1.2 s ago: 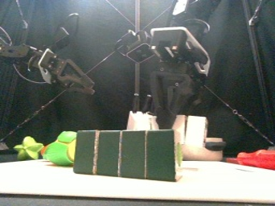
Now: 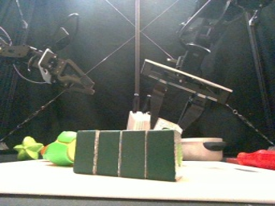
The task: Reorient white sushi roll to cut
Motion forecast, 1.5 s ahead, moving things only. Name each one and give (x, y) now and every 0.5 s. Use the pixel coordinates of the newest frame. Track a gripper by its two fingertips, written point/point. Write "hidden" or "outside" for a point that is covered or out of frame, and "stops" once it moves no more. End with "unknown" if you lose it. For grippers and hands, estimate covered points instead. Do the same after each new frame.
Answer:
white sushi roll: (166, 134) (168, 145) (168, 151) (168, 152)
right gripper: (152, 130)/(178, 136) (154, 139)/(184, 146) (152, 143)/(185, 153) (148, 144)/(185, 158)

